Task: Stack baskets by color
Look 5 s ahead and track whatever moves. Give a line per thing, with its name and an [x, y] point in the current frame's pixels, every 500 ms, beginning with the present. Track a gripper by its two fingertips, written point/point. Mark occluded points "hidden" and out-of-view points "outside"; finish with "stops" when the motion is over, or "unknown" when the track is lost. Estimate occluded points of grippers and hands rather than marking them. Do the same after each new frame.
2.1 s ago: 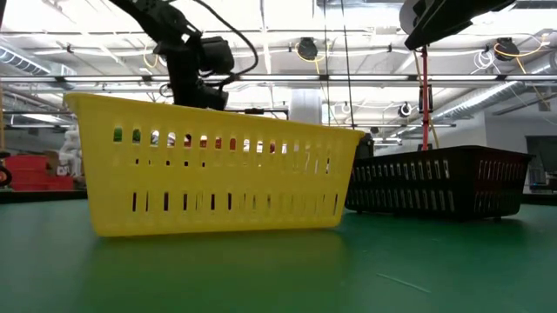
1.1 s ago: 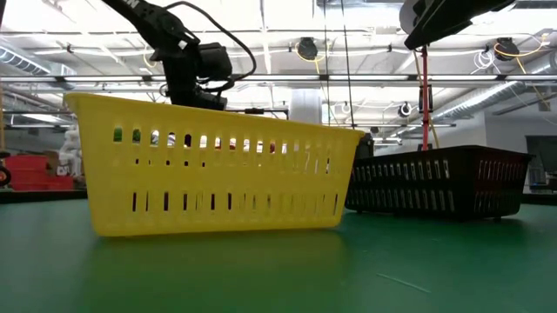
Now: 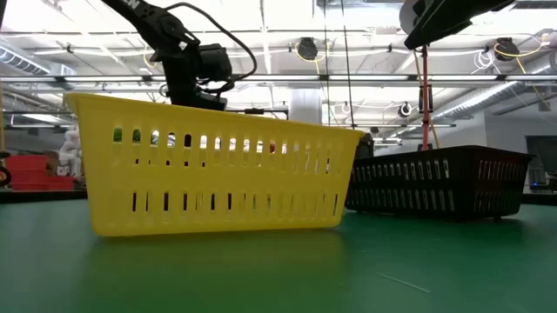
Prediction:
black plastic basket: [438, 183] [438, 183] [438, 183] [438, 183] [438, 183] [438, 183] [438, 183] [438, 183] [439, 183] [419, 183] [415, 182]
robot's left gripper: [199, 152]/[196, 156] [203, 137]/[201, 143] [201, 92]/[202, 91] [213, 50]/[213, 49] [201, 58]/[200, 57] [189, 49]/[188, 48] [190, 40]/[189, 38] [192, 31]/[191, 29] stops
robot's right gripper: [419, 35]/[405, 48] [419, 35]/[405, 47] [413, 33]/[401, 47] outside/[391, 4] outside/[404, 7] [400, 64]/[412, 76] [377, 123]/[392, 127] [381, 160]/[395, 159] [391, 181]/[400, 179] [395, 180]/[396, 179] [400, 178]/[400, 178]

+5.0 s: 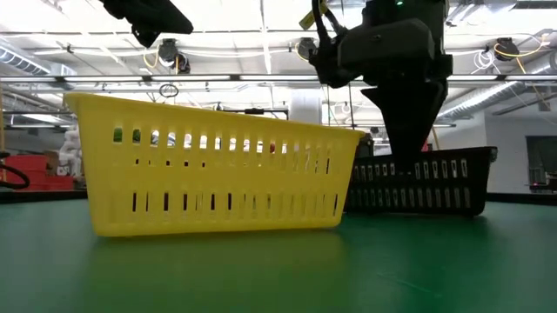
black plastic basket: [415, 182] [399, 143] [382, 105] [374, 66] [373, 33] [364, 39] [357, 56] [350, 92] [346, 135] [346, 152] [346, 161]
robot's right gripper: [400, 178]/[400, 178] [392, 137]/[392, 137] [385, 91]/[385, 92] [390, 51]/[389, 52] [391, 19]/[391, 19] [383, 29]/[383, 29] [367, 42]/[367, 42] [359, 86]/[359, 86] [352, 129]/[352, 128] [354, 146]/[354, 145] [351, 153]/[351, 152]

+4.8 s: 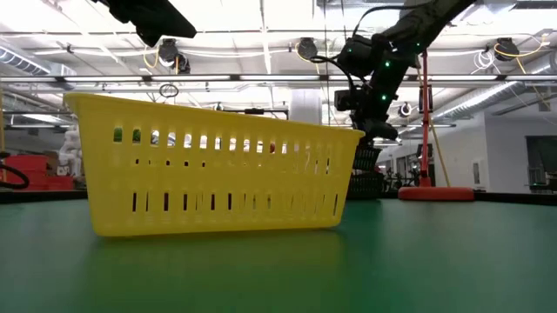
black plastic basket: [346, 159] [347, 164] [346, 166] [347, 171] [348, 175] [348, 177] [349, 181] stops
robot's right gripper: [351, 151]/[350, 151] [352, 156]/[352, 155] [351, 156]/[351, 156] [353, 159]/[353, 159] [353, 164]/[353, 162] [354, 164]/[353, 162] [352, 164]/[350, 158] [345, 134]/[345, 128] [371, 99]/[371, 98] [396, 79]/[391, 81] [433, 53]/[424, 63]

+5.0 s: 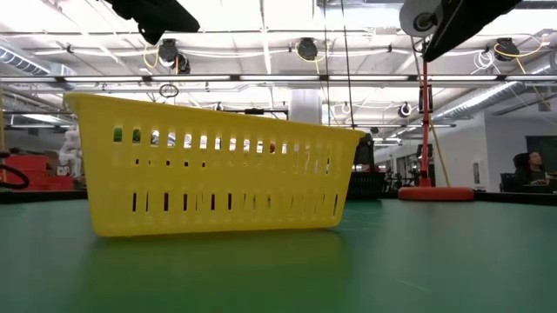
robot's left gripper: [199, 28]/[198, 26] [199, 28]/[198, 26] [198, 29]/[197, 27] [201, 29]/[201, 27] [210, 86]/[208, 82] [191, 95]/[181, 77] [210, 145]/[208, 138] [240, 86]/[243, 73] [257, 140]/[267, 133] [259, 121]/[270, 109] [237, 164]/[242, 161]
robot's right gripper: [433, 53]/[424, 63] [456, 62]/[440, 72] [539, 59]/[501, 79] outside [554, 52]/[522, 68] [554, 50]/[522, 66] [546, 47]/[515, 62] [549, 43]/[516, 59] [549, 40]/[515, 56] [548, 37]/[514, 53] [546, 37]/[512, 53]

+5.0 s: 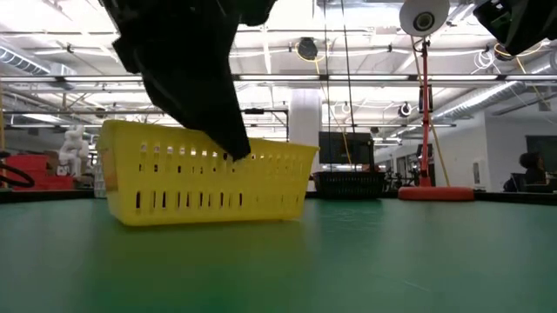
yellow plastic basket: [205, 174] [218, 176] [250, 74] [289, 30] [298, 49] [290, 79] [279, 112] [277, 136] [277, 149] [272, 156] [274, 173]
robot's left gripper: [237, 164]/[242, 161] [231, 173]/[231, 173] [251, 49]/[250, 48] [292, 1]/[292, 1] [302, 42]/[302, 42] [292, 70]/[292, 71] [284, 109]/[284, 110] [279, 134]/[279, 135] [282, 150]/[282, 150] [276, 153]/[276, 154] [279, 158]/[280, 160]
robot's right gripper: [546, 37]/[512, 53] [538, 37]/[507, 53] [538, 35]/[506, 51] [537, 32]/[505, 48] [537, 49]/[505, 63] [527, 57]/[497, 69] [527, 57]/[497, 70] [527, 57]/[497, 70] [526, 52]/[496, 66] [526, 49]/[495, 63] [525, 47]/[494, 61]

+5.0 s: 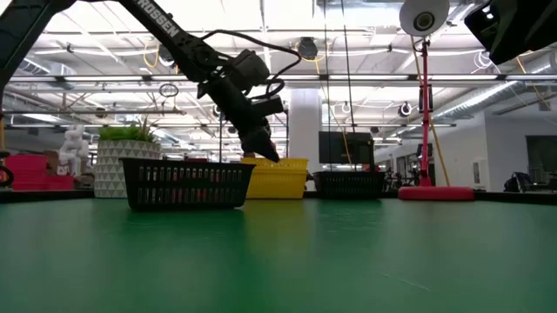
yellow plastic basket: [274, 173] [275, 181] [275, 181] [279, 179] [284, 178] [286, 179] [286, 180] [284, 180] [278, 181] stops
yellow plastic basket: [274, 184] [274, 184] [274, 184] [279, 183] [284, 183] [285, 183] [285, 184] [283, 184] [278, 184] stops
robot's left gripper: [279, 158]/[280, 160] [283, 143]/[285, 147] [252, 159]/[252, 161] [239, 168]/[239, 168] [249, 166]/[249, 166] [283, 144]/[283, 147] [278, 162]/[275, 168] [273, 172]/[273, 173] [276, 167]/[275, 170] [276, 165]/[276, 171] [273, 115]/[276, 116]

